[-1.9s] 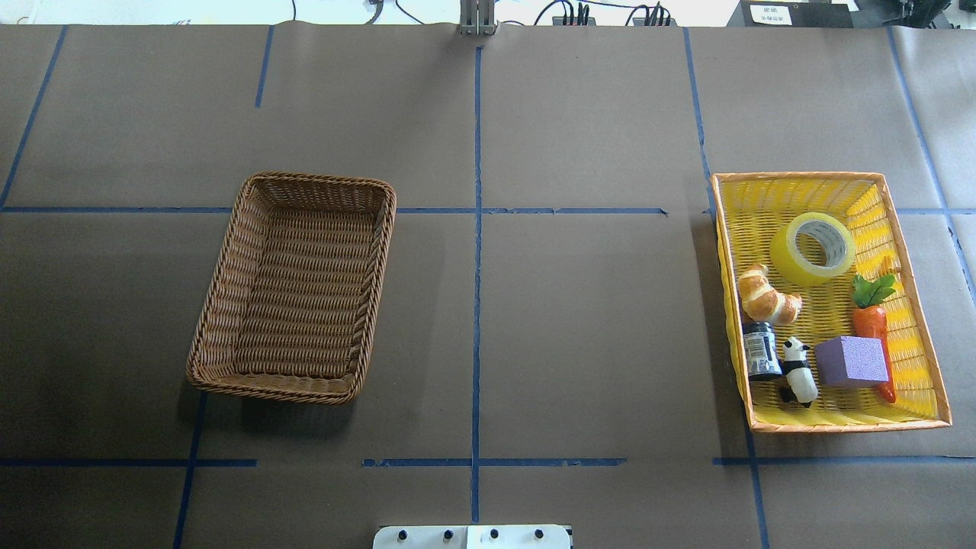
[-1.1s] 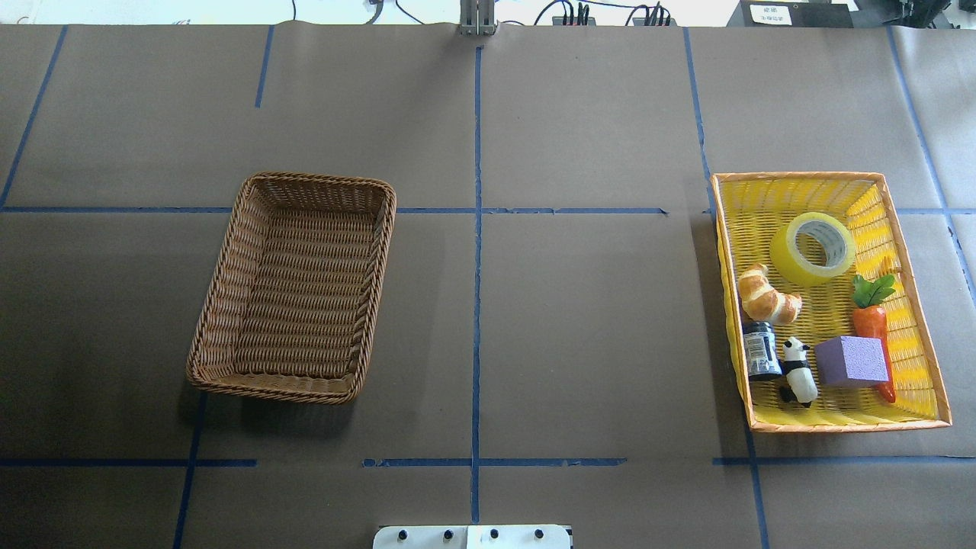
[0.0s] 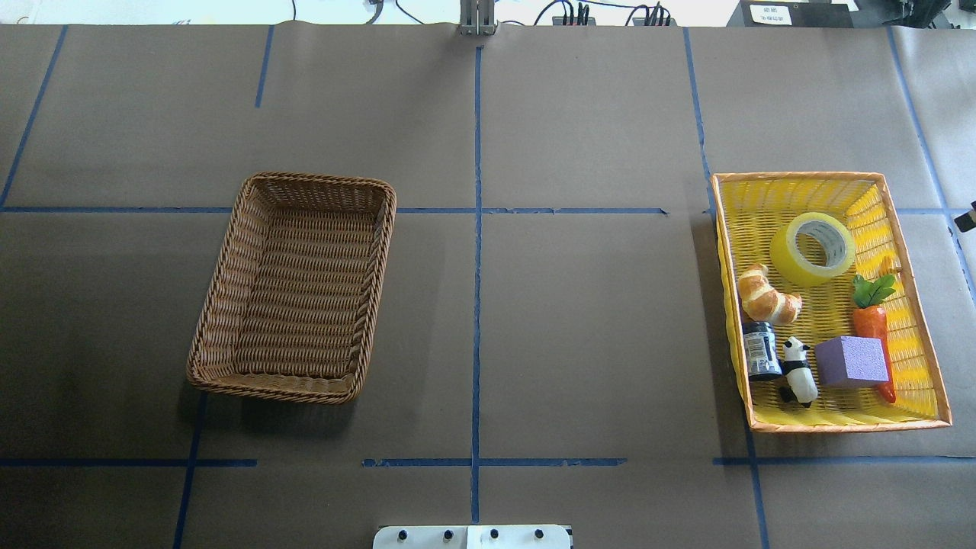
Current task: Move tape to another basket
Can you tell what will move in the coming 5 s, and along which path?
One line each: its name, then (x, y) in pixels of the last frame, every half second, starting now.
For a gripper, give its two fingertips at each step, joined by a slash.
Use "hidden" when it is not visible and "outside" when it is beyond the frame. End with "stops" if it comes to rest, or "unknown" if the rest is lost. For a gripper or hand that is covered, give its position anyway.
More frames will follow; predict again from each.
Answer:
yellow tape roll: (813, 249) (813, 249) (813, 249) (812, 245) (807, 222) (794, 197) (736, 168) (677, 166) (622, 196) (589, 231) (560, 264)
robot's left gripper: outside outside outside outside outside outside outside (164, 163)/(210, 140) (304, 209)/(341, 168) (359, 220)/(369, 154) (396, 232)/(384, 156)
robot's right gripper: (964, 225)/outside (879, 224)/(925, 216) (830, 240)/(877, 229) (808, 240)/(850, 230) (817, 236)/(830, 233) (818, 200)/(827, 201) (764, 174)/(774, 178) (697, 192)/(706, 201) (632, 227)/(640, 238) (609, 256)/(615, 267) (563, 303)/(566, 314)

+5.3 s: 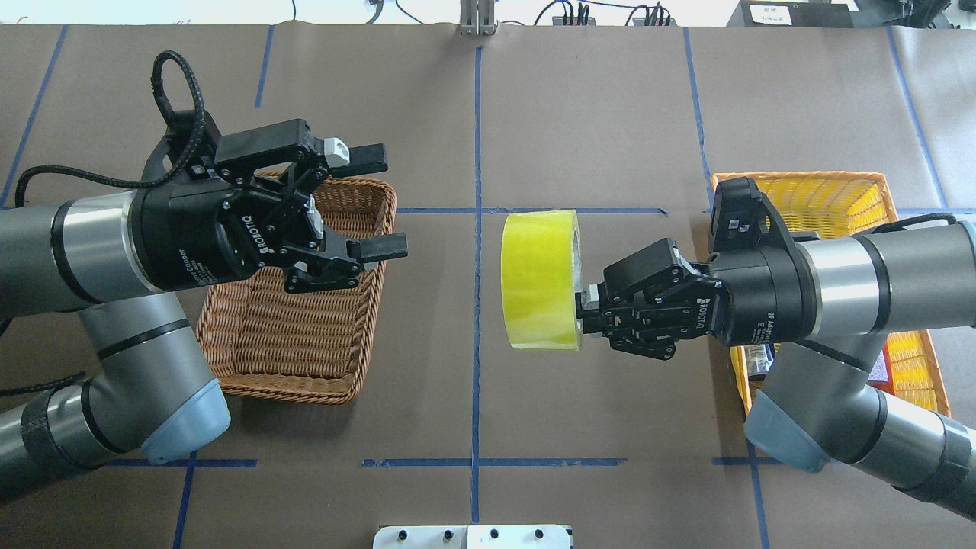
yellow tape roll: (541, 279) (521, 276) (509, 280) (494, 285) (484, 290) (477, 284) (469, 278) (443, 259) (397, 247) (349, 256) (307, 272)
robot's left gripper: (411, 241)/(393, 163) (435, 262)/(414, 184) (458, 270)/(436, 191) (472, 272)/(450, 192) (479, 271)/(460, 198) (478, 248)/(475, 234) (470, 242)/(470, 242) (443, 227)/(443, 227) (416, 217)/(416, 217) (370, 243)/(370, 243) (327, 265)/(327, 265)
robot's right gripper: (551, 311)/(553, 323) (531, 307)/(534, 319) (515, 312)/(518, 324) (500, 322)/(503, 334) (496, 322)/(499, 334) (492, 318)/(496, 331) (503, 292)/(516, 346) (560, 272)/(568, 326) (690, 183)/(704, 234) (772, 164)/(798, 203) (797, 157)/(828, 196)

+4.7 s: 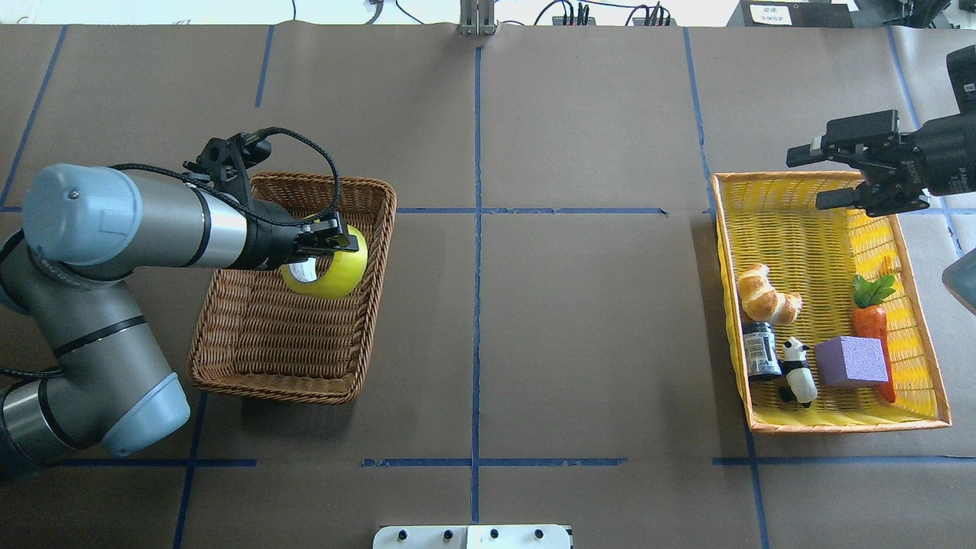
yellow tape roll: (325, 261) (293, 281) (292, 292) (295, 298) stops
robot's left gripper: (348, 248)/(348, 248) (320, 277)/(320, 277) (327, 293)/(327, 293) (316, 291)/(342, 289) (222, 241)/(287, 244) (2, 188)/(73, 213) outside outside outside stops
robot's right gripper: (788, 161)/(816, 199) (796, 159)/(829, 196) (791, 162)/(825, 198) (782, 163)/(817, 199) (791, 161)/(829, 194) (896, 161)/(947, 174) outside outside outside outside outside

